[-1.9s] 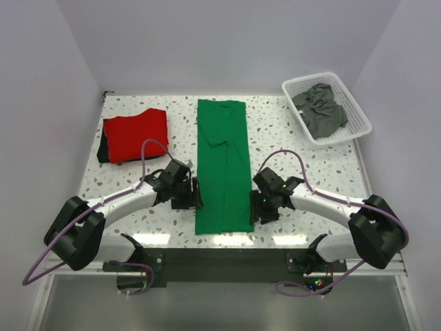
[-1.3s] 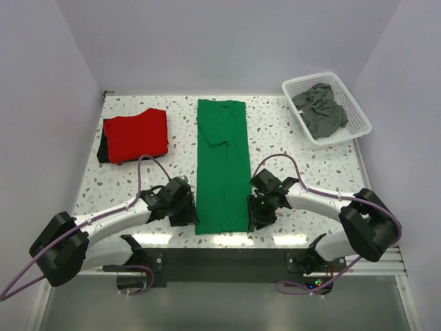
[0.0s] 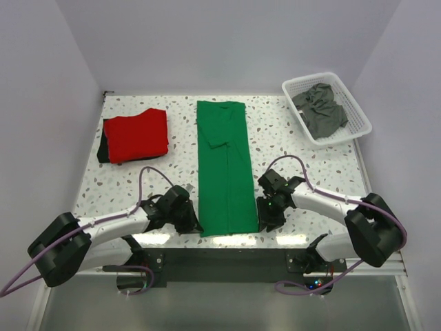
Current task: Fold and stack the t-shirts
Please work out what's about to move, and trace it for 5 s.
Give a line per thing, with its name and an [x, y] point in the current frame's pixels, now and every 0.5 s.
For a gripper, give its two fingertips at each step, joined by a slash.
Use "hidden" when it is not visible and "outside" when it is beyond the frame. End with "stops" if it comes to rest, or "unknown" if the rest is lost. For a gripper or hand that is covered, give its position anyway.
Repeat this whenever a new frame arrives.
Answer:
green t-shirt: [225, 169] [225, 169] [225, 169] [225, 169] [225, 170] [224, 169] [223, 161] [223, 154] [223, 148] stops
robot's left gripper: [201, 231]/[201, 231] [196, 234]/[203, 232] [198, 235]/[204, 233] [202, 236]/[202, 236] [200, 238]/[200, 238] [201, 228]/[201, 228] [199, 205]/[199, 205] [199, 176]/[199, 176] [199, 157]/[199, 157] [198, 151]/[200, 150] [189, 145]/[203, 142]
robot's right gripper: [259, 231]/[266, 231] [255, 230]/[264, 230] [254, 231]/[259, 231] [256, 232]/[256, 232] [258, 233]/[258, 233] [254, 224]/[254, 224] [247, 206]/[247, 206] [240, 178]/[240, 178] [244, 160]/[244, 160] [244, 152]/[245, 152] [241, 148]/[251, 151]

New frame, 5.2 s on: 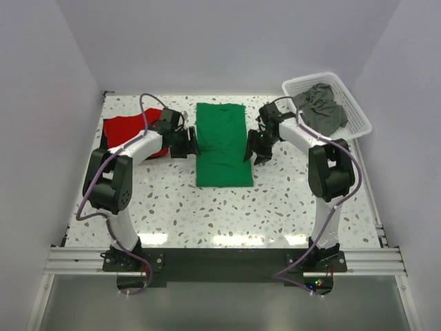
green t-shirt: [223, 146] [223, 146] [223, 146] [223, 146] [223, 146] [223, 146] [223, 148] [225, 154] [227, 166] stops
robot's left gripper: [187, 157]/[200, 154] [185, 175]/[198, 172] [185, 182]/[198, 179] [191, 185]/[202, 183] [199, 186]/[201, 186] [198, 186]/[198, 186] [198, 187]/[198, 187] [197, 188]/[197, 188] [195, 196]/[195, 196] [198, 192]/[198, 192] [200, 178]/[200, 178]
robot's right gripper: [245, 161]/[254, 164] [249, 179]/[257, 182] [249, 184]/[252, 185] [250, 185]/[251, 185] [249, 185]/[250, 185] [251, 185]/[251, 186] [251, 185]/[251, 185] [255, 191]/[255, 191] [256, 199]/[256, 199] [260, 191]/[260, 191] [260, 175]/[261, 175]

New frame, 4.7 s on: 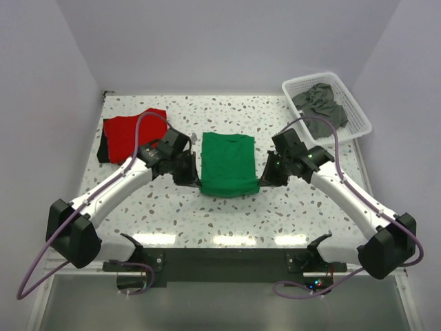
green t-shirt: [229, 165] [229, 163] [231, 161] [231, 158] [230, 152] [228, 146] stops
robot's left gripper: [200, 186]/[200, 186] [202, 172]/[202, 172] [205, 157]/[205, 157] [205, 147]/[205, 147] [203, 137]/[203, 137] [202, 130]/[203, 129] [193, 115]/[208, 108] [193, 143]/[207, 136] [196, 147]/[209, 140] [198, 147]/[210, 140] [209, 145]/[217, 141]
robot's right gripper: [260, 184]/[260, 184] [260, 168]/[260, 169] [260, 153]/[261, 153] [259, 141]/[259, 141] [257, 131]/[257, 131] [254, 126]/[254, 126] [244, 105]/[257, 112] [236, 132]/[248, 137] [235, 146]/[245, 151] stops

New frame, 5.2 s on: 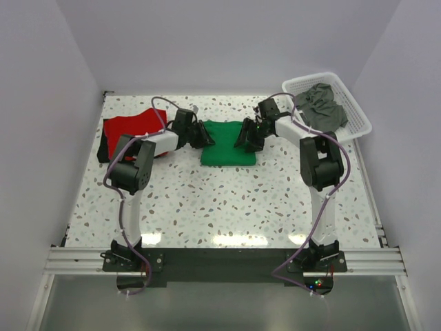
green t-shirt: [228, 143] [228, 146] [227, 148] [204, 151] [194, 147] [179, 140] [163, 130] [159, 125] [152, 124] [142, 129] [136, 132]
robot's left gripper: [211, 145]/[214, 144] [211, 145]/[211, 145] [210, 146]/[210, 146] [187, 146]/[187, 146] [180, 134]/[180, 134] [170, 121]/[170, 121] [162, 108]/[162, 108] [152, 104]/[152, 104] [140, 107]/[141, 108] [121, 118]/[122, 118] [105, 130]/[128, 129]
robot's right gripper: [235, 147]/[245, 152] [233, 148]/[244, 153] [233, 152]/[245, 157] [237, 157]/[249, 162] [238, 159]/[251, 164] [239, 162]/[252, 167] [240, 164]/[253, 169] stops

